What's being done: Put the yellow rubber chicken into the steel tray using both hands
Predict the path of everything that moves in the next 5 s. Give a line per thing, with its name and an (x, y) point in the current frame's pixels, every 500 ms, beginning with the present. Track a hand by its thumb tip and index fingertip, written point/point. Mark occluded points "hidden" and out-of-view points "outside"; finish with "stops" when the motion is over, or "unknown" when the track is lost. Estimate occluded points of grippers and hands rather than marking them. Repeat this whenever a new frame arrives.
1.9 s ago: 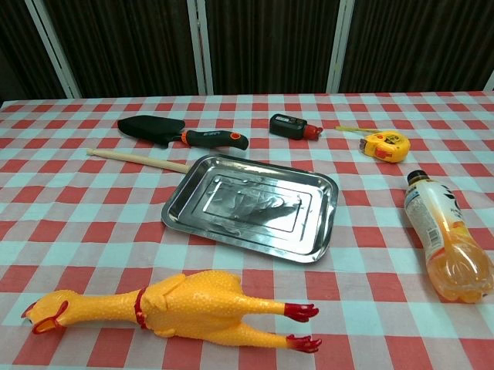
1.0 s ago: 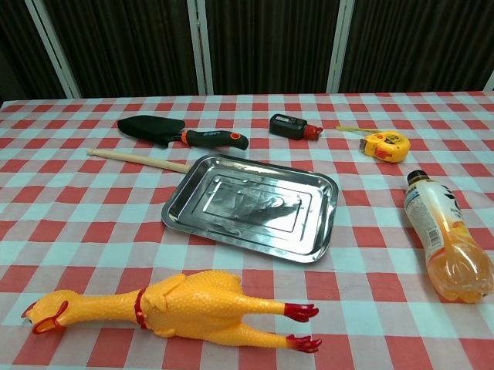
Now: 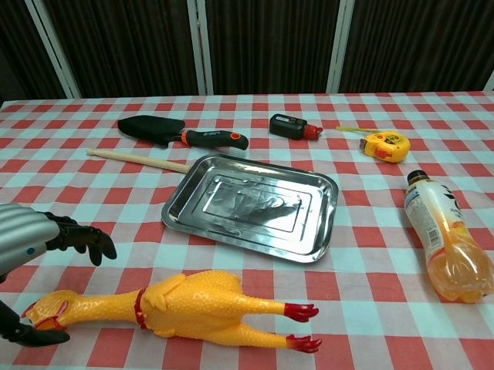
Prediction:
yellow rubber chicken: (181, 310) (181, 310) (181, 310) (185, 279) (185, 160) (205, 107) (266, 111) (316, 113) (330, 122) (329, 128) (327, 128)
left robot hand: (69, 337)/(114, 257) (117, 327)/(147, 274) (128, 325)/(147, 288) (136, 281)/(144, 256) (134, 159)/(145, 134) (157, 99)/(166, 57) (217, 98)/(225, 56) (266, 97)/(276, 55) (283, 107)/(293, 68) (284, 118)/(294, 82) (283, 120)/(293, 85)
right robot hand: outside outside outside outside outside (492, 104)/(442, 33) (427, 128)/(384, 50) (379, 150)/(344, 67) (364, 156)/(336, 79) (358, 148)/(345, 91) (355, 143)/(351, 96)

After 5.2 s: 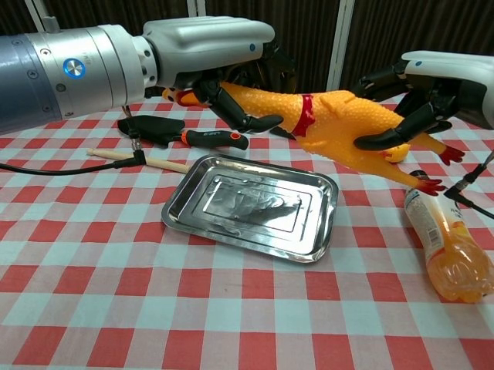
yellow rubber chicken: (326, 128) (329, 134) (324, 129) (322, 138) (324, 134) (328, 133) (325, 129) (274, 140) (245, 169) (237, 196) (235, 204)
left robot hand: (283, 119)/(293, 85) (278, 113)/(287, 80) (276, 112)/(286, 79) (277, 119)/(286, 86) (279, 114)/(288, 81) (281, 108)/(289, 75) (279, 112)/(287, 79) (230, 131)/(233, 109) (205, 166)/(205, 148) (197, 191)/(209, 144) (152, 173)/(170, 99)
right robot hand: (354, 143)/(350, 96) (371, 165)/(354, 102) (383, 172)/(350, 100) (369, 158)/(349, 106) (371, 152)/(353, 102) (384, 155)/(357, 96) (396, 152)/(350, 79) (439, 106)/(413, 35) (458, 96)/(437, 23) (461, 97)/(441, 22) outside

